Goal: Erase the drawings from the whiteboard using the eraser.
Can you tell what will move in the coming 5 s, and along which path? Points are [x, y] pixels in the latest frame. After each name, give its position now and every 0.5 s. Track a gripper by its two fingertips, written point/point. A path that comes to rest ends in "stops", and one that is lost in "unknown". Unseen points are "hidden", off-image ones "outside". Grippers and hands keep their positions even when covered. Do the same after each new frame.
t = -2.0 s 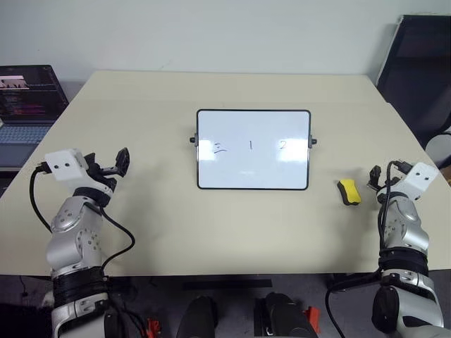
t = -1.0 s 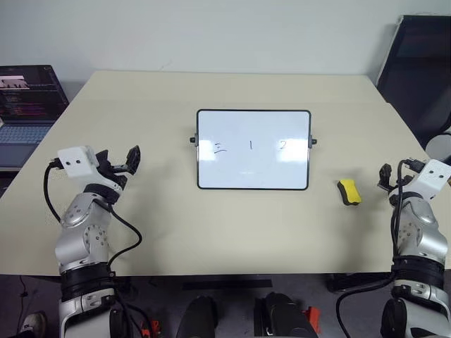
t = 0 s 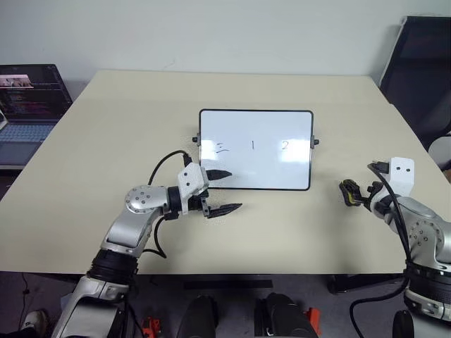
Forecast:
yellow and black eraser: [351, 193] [351, 193] [350, 192] [342, 192] [342, 192] [342, 192] [344, 188] [347, 178] [350, 168] [324, 148] [303, 136]
left gripper: [232, 174]/[242, 204] [232, 169]/[242, 199] [234, 170]/[245, 199] [233, 172]/[243, 201] [234, 171]/[244, 200] [236, 170]/[246, 198] [236, 165]/[248, 193] [234, 156]/[249, 183] [233, 147]/[250, 173] [233, 149]/[253, 173] [233, 149]/[254, 172]
right gripper: [341, 184]/[373, 178] [335, 182]/[366, 177] [333, 183]/[363, 177] [334, 186]/[350, 183] [334, 186]/[350, 183] [334, 185]/[350, 183] [335, 181]/[351, 179] [338, 171]/[354, 169] [341, 161]/[357, 159] [314, 144]/[330, 140] [292, 133]/[309, 129]

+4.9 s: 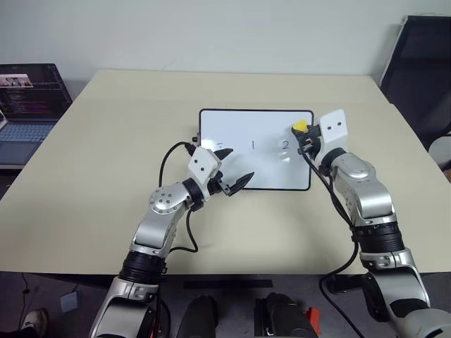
yellow and black eraser: [304, 133] [299, 146] [293, 159] [289, 170] [291, 162] [291, 163] [295, 162] [295, 150] [299, 168] [305, 160] [297, 165]
right gripper: [293, 130]/[310, 126] [288, 143]/[305, 139] [283, 156]/[299, 152] [278, 167]/[295, 162] [281, 160]/[296, 154] [281, 161]/[297, 155] [285, 161]/[300, 155] [285, 150]/[300, 144] [289, 168]/[304, 162] [294, 157]/[310, 152] [288, 163]/[303, 158]

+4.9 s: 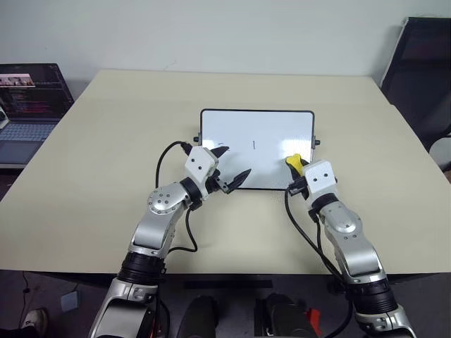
yellow and black eraser: [297, 167] [295, 160] [287, 145] [252, 137] [256, 151] [261, 165] [261, 146] [260, 152] [263, 168] [266, 134] [266, 158]
left gripper: [229, 146]/[251, 169] [216, 146]/[241, 165] [204, 149]/[229, 166] [214, 143]/[238, 162] [213, 144]/[238, 163] [213, 144]/[238, 163] [212, 144]/[238, 162] [211, 143]/[237, 161] [212, 142]/[237, 161] [213, 142]/[238, 160] [210, 144]/[235, 163]
right gripper: [288, 165]/[304, 160] [286, 157]/[301, 152] [278, 145]/[293, 139] [243, 139]/[256, 130] [248, 154]/[261, 145] [254, 168]/[266, 159] [254, 150]/[266, 141] [253, 155]/[266, 146] [256, 172]/[269, 163] [259, 137]/[271, 129] [259, 162]/[271, 153]

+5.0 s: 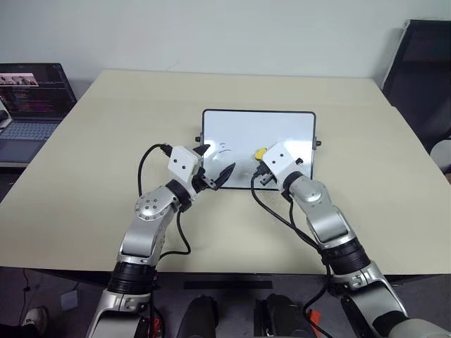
yellow and black eraser: [266, 158] [292, 152] [299, 157] [287, 155] [272, 142] [232, 137] [227, 152] [237, 138] [228, 144] stops
left gripper: [210, 144]/[235, 163] [210, 146]/[235, 164] [212, 146]/[237, 165] [201, 152]/[228, 168] [181, 162]/[209, 175] [191, 156]/[217, 170] stops
right gripper: [259, 162]/[271, 153] [283, 153]/[298, 146] [291, 158]/[305, 151] [280, 156]/[294, 149] [265, 144]/[278, 137] [224, 142]/[236, 131] [220, 157]/[232, 145] [231, 143]/[242, 131] [222, 149]/[233, 137] stops

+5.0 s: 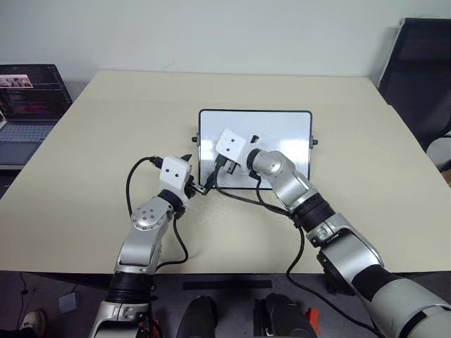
yellow and black eraser: [225, 145] [224, 149] [222, 153] [225, 147] [232, 134] [259, 157] [285, 164] [333, 162] [356, 175] [354, 184] [354, 192]
left gripper: [192, 154]/[218, 168] [192, 154]/[217, 169] [192, 155]/[217, 169] [192, 155]/[217, 170] [193, 155]/[219, 170] [201, 153]/[227, 168] [214, 150]/[239, 167] [249, 157]/[270, 179] [275, 175]/[288, 204] [270, 179]/[280, 208] [269, 177]/[279, 207]
right gripper: [219, 150]/[230, 139] [217, 154]/[229, 143] [216, 158]/[227, 147] [219, 152]/[230, 141] [225, 139]/[237, 127] [250, 158]/[265, 149] [277, 165]/[291, 157] [325, 162]/[339, 155] [347, 170]/[363, 167] [344, 178]/[361, 176] [344, 185]/[361, 183]

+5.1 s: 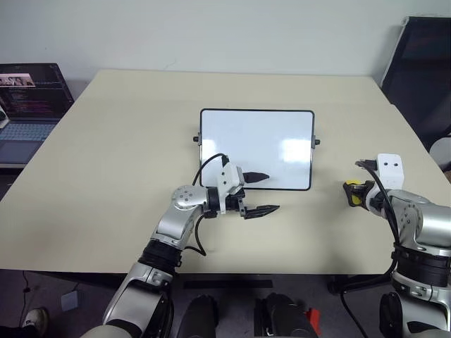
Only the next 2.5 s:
yellow and black eraser: [354, 194] [352, 189] [352, 188] [352, 187] [349, 185] [347, 184]
right gripper: [345, 187]/[362, 184] [342, 183]/[359, 181] [343, 182]/[359, 180] [343, 180]/[359, 178] [341, 179]/[356, 177] [340, 179]/[354, 176]

